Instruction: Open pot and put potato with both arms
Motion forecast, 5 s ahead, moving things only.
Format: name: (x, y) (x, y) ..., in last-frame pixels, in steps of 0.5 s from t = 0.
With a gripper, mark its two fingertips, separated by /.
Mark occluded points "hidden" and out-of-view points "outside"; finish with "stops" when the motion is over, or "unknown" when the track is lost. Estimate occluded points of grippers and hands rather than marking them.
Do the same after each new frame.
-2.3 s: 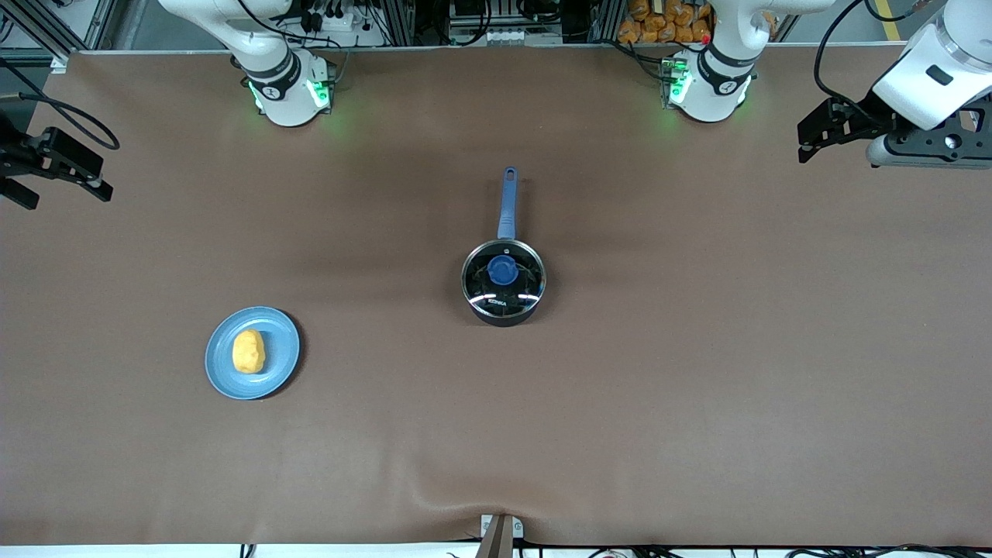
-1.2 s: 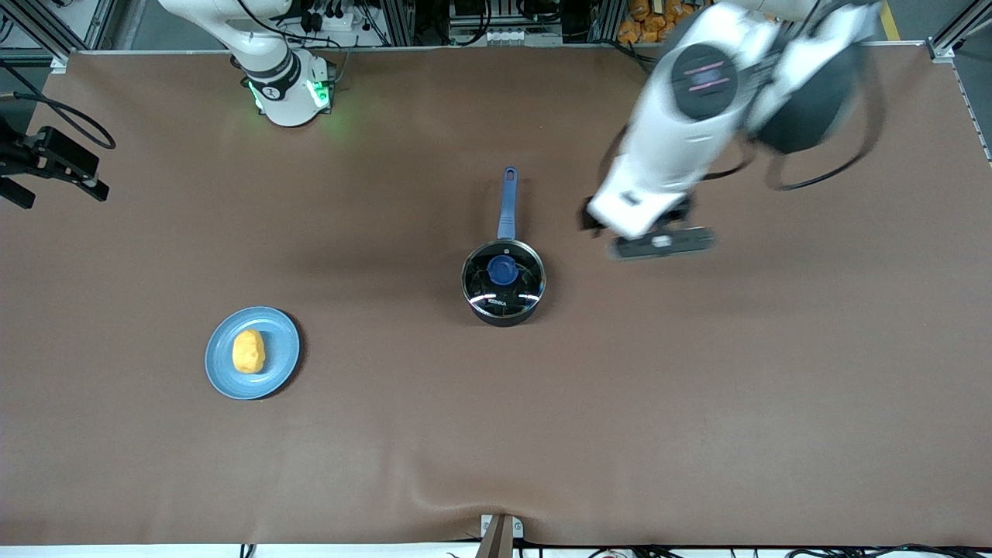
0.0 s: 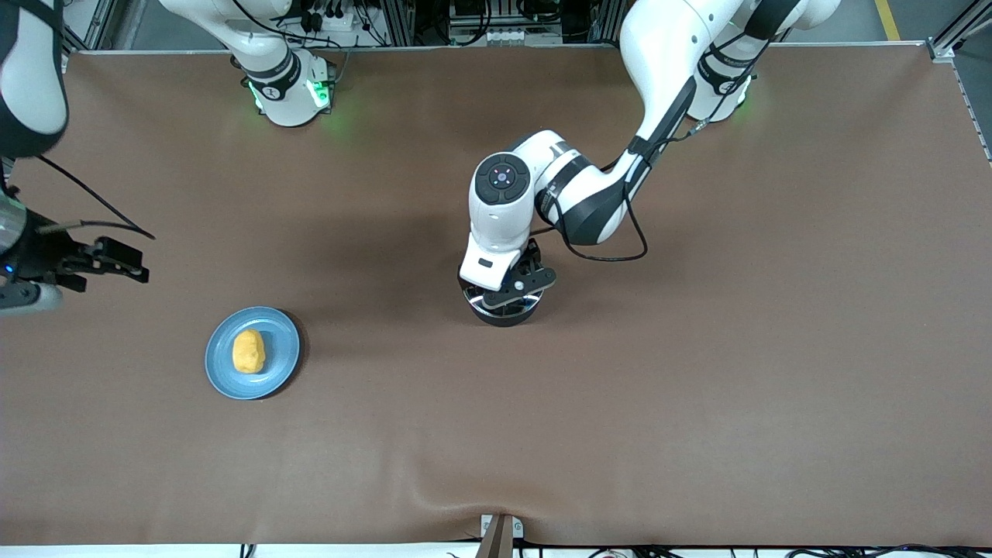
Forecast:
glass lid with blue knob: (504, 277) (504, 277) (504, 277) (504, 277) (505, 279) (511, 286) (583, 312) (673, 332) (716, 332) (719, 321) (720, 313)
yellow potato: (248, 352) (248, 352) (248, 352) (248, 352) (248, 352) (248, 352) (250, 353) (247, 356) (286, 344) (372, 316) (445, 291)
robot's left gripper: (477, 287)/(518, 271) (487, 279)/(526, 261) (485, 278)/(523, 260) (485, 276)/(521, 260) (488, 275)/(513, 263) (490, 278)/(517, 267) (571, 304)/(602, 292) (667, 329)/(697, 320) (715, 331)/(743, 328) (719, 312)/(745, 310) (714, 304)/(739, 303)
robot's right gripper: (87, 285)/(144, 277) (135, 315)/(185, 309) (171, 330)/(217, 324) (195, 344)/(238, 338) (208, 350)/(250, 345) (219, 353)/(260, 348) (234, 352)/(273, 346) (243, 354)/(266, 350) (235, 354)/(260, 350) (342, 325)/(368, 325) (437, 289)/(463, 291)

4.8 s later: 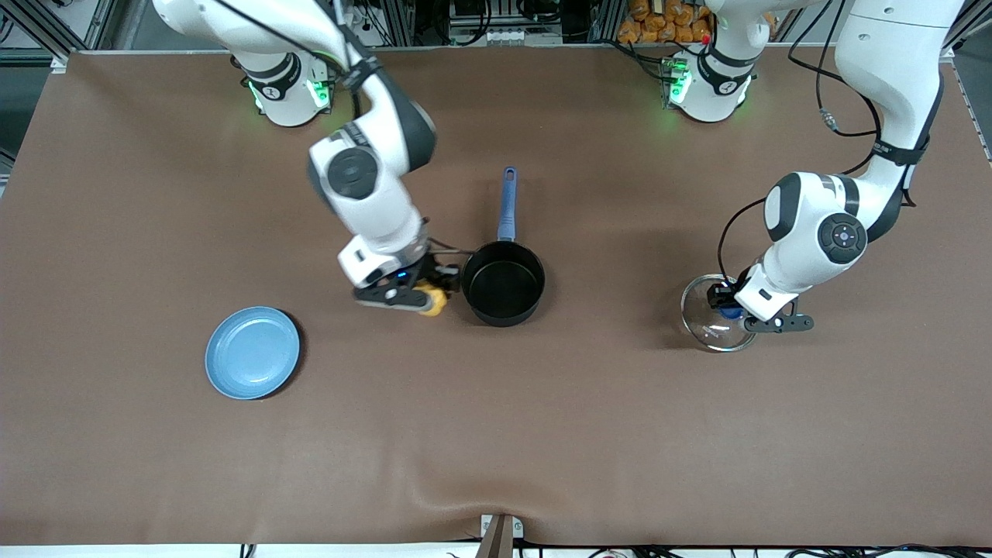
yellow potato: (431, 296) (474, 279) (500, 271) (507, 278) (507, 283) (504, 293) stops
robot's left gripper: (714, 305)/(740, 304) (713, 304)/(738, 304) (716, 315)/(758, 313) (770, 317)/(819, 313) (815, 293)/(876, 290) (829, 234)/(893, 231) (817, 182)/(883, 182) (824, 181)/(889, 179) (822, 182)/(886, 180) (827, 176)/(891, 172) (826, 173)/(891, 170)
robot's right gripper: (421, 292)/(447, 295) (463, 278)/(489, 278) (489, 271)/(513, 269) (492, 282)/(516, 279) (492, 286)/(516, 283) (490, 288)/(519, 285) (485, 290)/(516, 287) (454, 265)/(488, 265) (339, 206)/(381, 209) (172, 182)/(222, 182) (77, 193)/(128, 192)

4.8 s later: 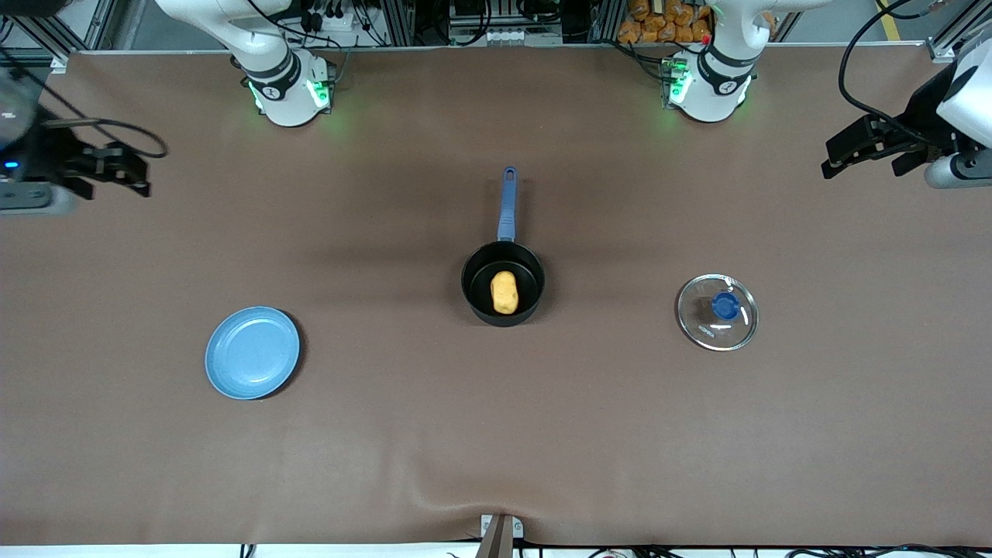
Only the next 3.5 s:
robot's left gripper: (827, 173)/(891, 170) (827, 174)/(892, 170) (826, 173)/(891, 170) (826, 173)/(891, 169) (810, 183)/(879, 180) (809, 189)/(875, 186) (816, 183)/(884, 180) (815, 182)/(884, 179)
robot's right gripper: (95, 192)/(147, 190) (57, 207)/(113, 207) (7, 246)/(76, 246) (11, 217)/(78, 216) (11, 217)/(79, 216) (11, 217)/(78, 217) (13, 216)/(79, 216) (21, 213)/(87, 213)

